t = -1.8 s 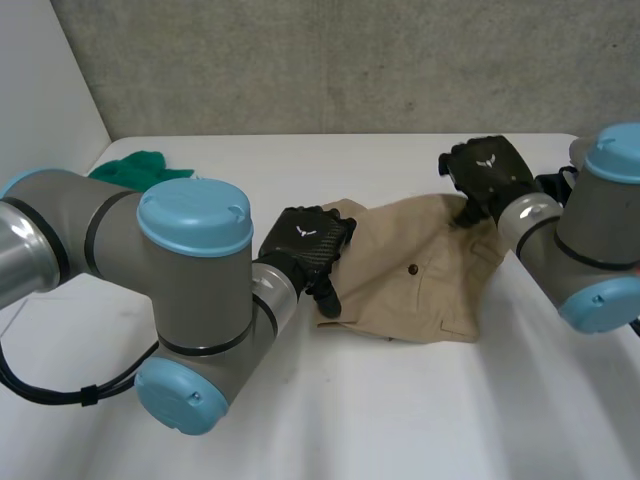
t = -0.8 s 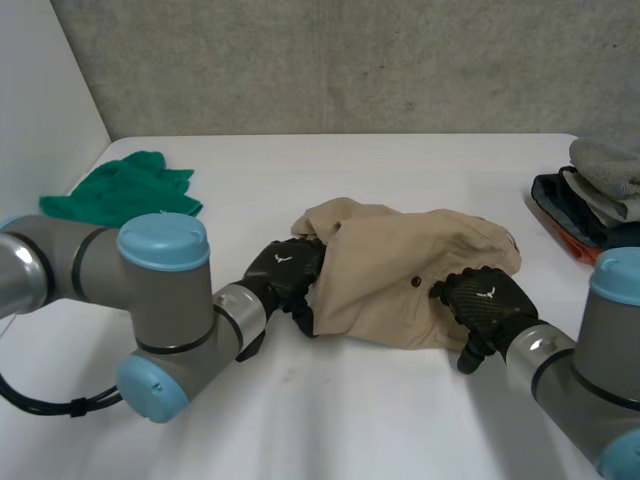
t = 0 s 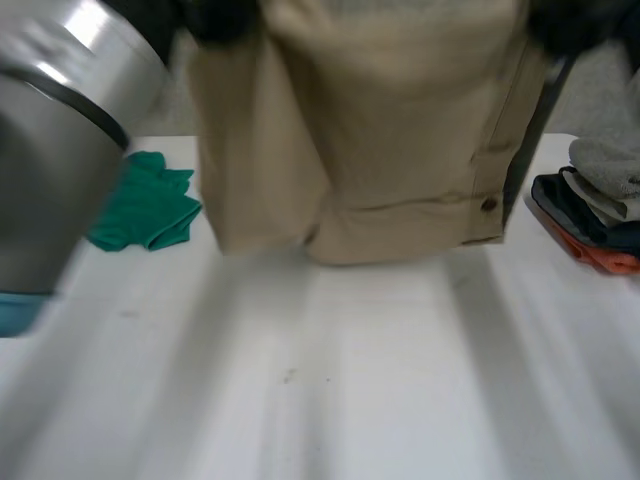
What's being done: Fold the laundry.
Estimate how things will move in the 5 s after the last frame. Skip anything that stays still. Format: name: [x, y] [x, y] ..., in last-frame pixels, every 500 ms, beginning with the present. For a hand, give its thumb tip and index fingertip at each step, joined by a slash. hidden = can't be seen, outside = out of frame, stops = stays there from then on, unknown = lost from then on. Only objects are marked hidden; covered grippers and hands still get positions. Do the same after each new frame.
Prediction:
tan shorts: [370, 130] [340, 235] [345, 288] [345, 288] [347, 287] [361, 292] [384, 324] [376, 292] [370, 267] [418, 279] [388, 295]
left robot hand: [240, 30]/[258, 10] [220, 40]/[232, 20] [224, 85]/[224, 2] [227, 271]/[244, 195] [230, 416]/[260, 350] [232, 390]/[264, 338] [250, 334]/[286, 273] [259, 253]/[289, 176] [265, 206]/[290, 112] [263, 237]/[292, 136] [255, 235]/[281, 131]
right robot hand: [545, 42]/[530, 18] [493, 78]/[487, 45] [470, 104]/[473, 15] [480, 246]/[462, 182] [491, 356]/[457, 314] [511, 344]/[481, 308] [540, 347]/[505, 304] [517, 293]/[488, 233] [498, 290]/[471, 218] [553, 278]/[533, 235] [389, 289]/[351, 242]

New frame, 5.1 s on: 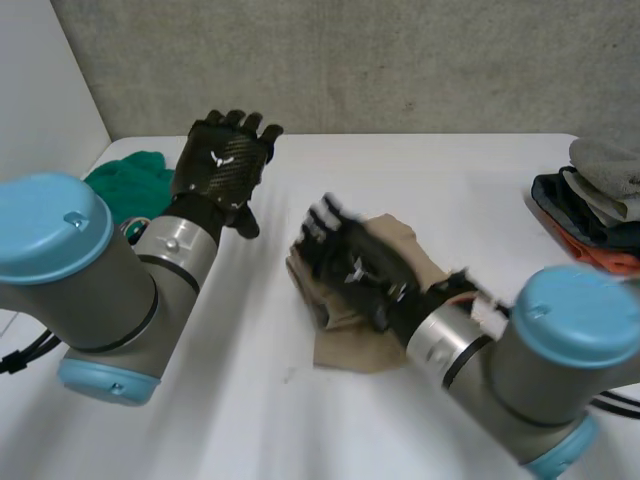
tan shorts: [378, 298] [378, 299] [376, 299] [366, 296] [393, 214] [480, 151] [589, 136] [620, 149] [612, 162] stops
green towel: [128, 203] [128, 203] [128, 203] [128, 203] [128, 203] hidden hidden hidden hidden [128, 203] [176, 201]
left robot hand: [253, 234]/[278, 129] [304, 302]/[316, 212] [341, 262]/[365, 164] [375, 209]/[447, 94] [404, 203]/[508, 68] [412, 189]/[521, 41] [413, 191]/[517, 45] [411, 203]/[508, 64] [413, 188]/[508, 38] [237, 169]/[288, 53] [164, 164]/[182, 88]
right robot hand: [345, 295]/[302, 245] [399, 314]/[359, 252] [437, 319]/[396, 240] [425, 322]/[383, 249] [438, 221]/[412, 170] outside outside outside outside [488, 199]/[442, 102] [497, 216]/[455, 119]

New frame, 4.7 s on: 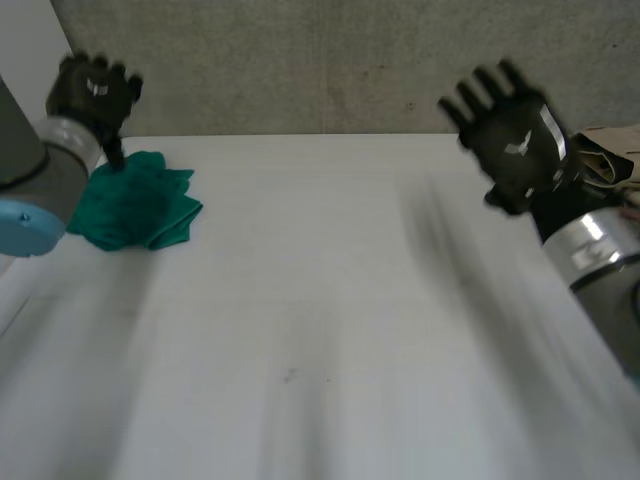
green towel: [128, 203] [208, 200] [288, 196] [380, 332] [365, 335] [360, 305] [357, 299] [356, 272] [352, 185] [338, 158] [362, 145]
left robot hand: [118, 166]/[138, 80] [194, 163]/[212, 93] [270, 161]/[286, 105] [348, 315]/[378, 245] [301, 398]/[335, 310] [297, 322]/[323, 225] [361, 369]/[400, 291] [389, 322]/[422, 270] [325, 140]/[350, 90] outside outside
right robot hand: [488, 199]/[442, 102] [503, 227]/[463, 130] [517, 255]/[484, 158] [523, 283]/[503, 183] [471, 365]/[434, 269] [486, 292]/[459, 187] [499, 300]/[473, 200] [499, 303]/[482, 210] [442, 265]/[451, 195] [534, 123]/[523, 76] [551, 76]/[535, 53]

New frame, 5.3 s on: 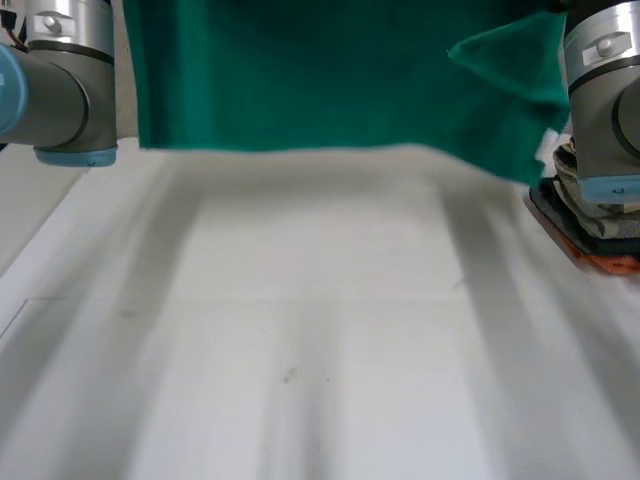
green towel: [350, 65] [362, 243] [340, 252] [305, 270] [270, 288] [300, 257] [331, 225] [365, 213] [388, 243] [390, 239] [388, 247]
left robot hand: outside [188, 262]/[203, 220] [186, 312]/[222, 237] [183, 323]/[212, 255] [181, 335]/[202, 272] [202, 339]/[224, 272] [224, 342]/[246, 272] [242, 337]/[263, 271] [242, 297]/[256, 254] [201, 223]/[215, 182] [185, 193]/[201, 148]
right robot hand: [555, 5]/[550, 0] [462, 284]/[430, 249] [464, 323]/[432, 235] [470, 331]/[430, 242] [476, 338]/[429, 249] [464, 250]/[435, 176] [452, 162]/[440, 103] [461, 113]/[464, 68] [518, 173]/[523, 135] [577, 135]/[580, 92] [601, 140]/[596, 91]

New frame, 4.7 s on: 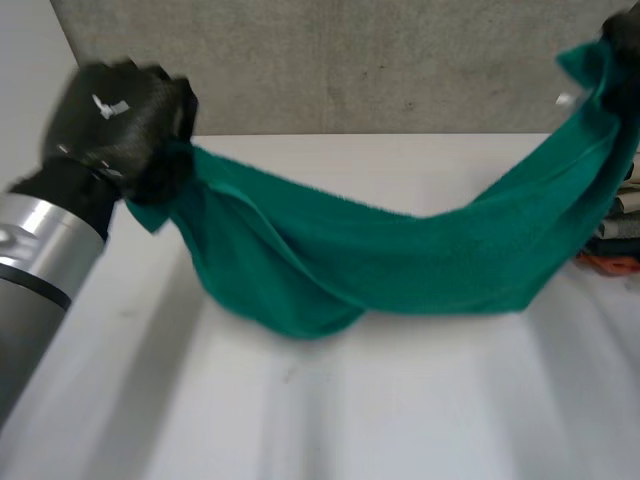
green towel: [390, 235] [386, 255] [383, 274] [375, 292] [355, 297] [358, 280] [360, 263] [376, 93] [359, 230] [358, 269] [361, 284]
left robot hand: [175, 185]/[190, 140] [191, 198]/[208, 153] [207, 211]/[226, 165] [218, 224]/[238, 177] [212, 227]/[227, 181] [209, 202]/[224, 160] [207, 177]/[221, 139] outside [190, 275]/[208, 232] [186, 277]/[204, 237] [180, 280]/[200, 244]
right robot hand: [607, 102]/[608, 55] [597, 166]/[588, 116] [588, 229]/[568, 176] [568, 299]/[539, 238] [522, 359]/[489, 279] [528, 290]/[501, 232] [534, 222]/[514, 184] [555, 66]/[543, 32] [513, 258]/[484, 184] [521, 290]/[486, 223] [542, 282]/[504, 234]

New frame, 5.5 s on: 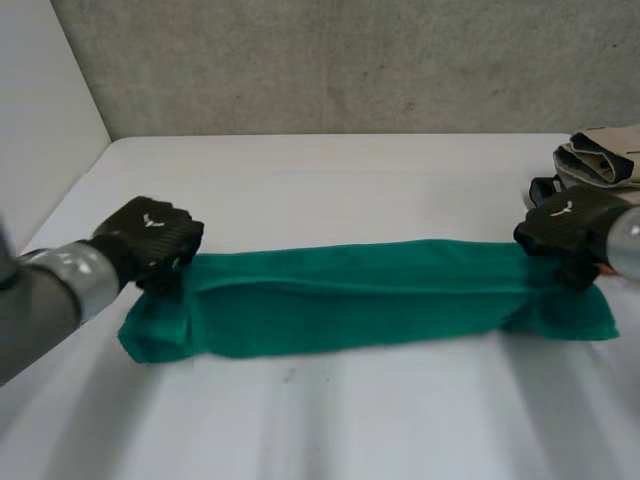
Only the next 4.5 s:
green towel: [365, 298] [360, 304] [354, 310] [349, 311] [346, 289] [345, 281] stops
left robot hand: [175, 283]/[195, 250] [167, 307]/[189, 273] [159, 331]/[182, 296] [156, 336]/[183, 296] [178, 265]/[211, 203] [182, 234]/[214, 163] [173, 231]/[200, 158] [191, 248]/[218, 166] [194, 246]/[221, 156] [199, 250]/[227, 157]
right robot hand: [562, 275]/[522, 245] [556, 300]/[519, 272] [550, 325]/[516, 300] [544, 330]/[513, 300] [537, 256]/[507, 191] [536, 247]/[507, 168] [538, 282]/[509, 202] [552, 311]/[529, 259] [602, 313]/[573, 242] [550, 323]/[528, 271]

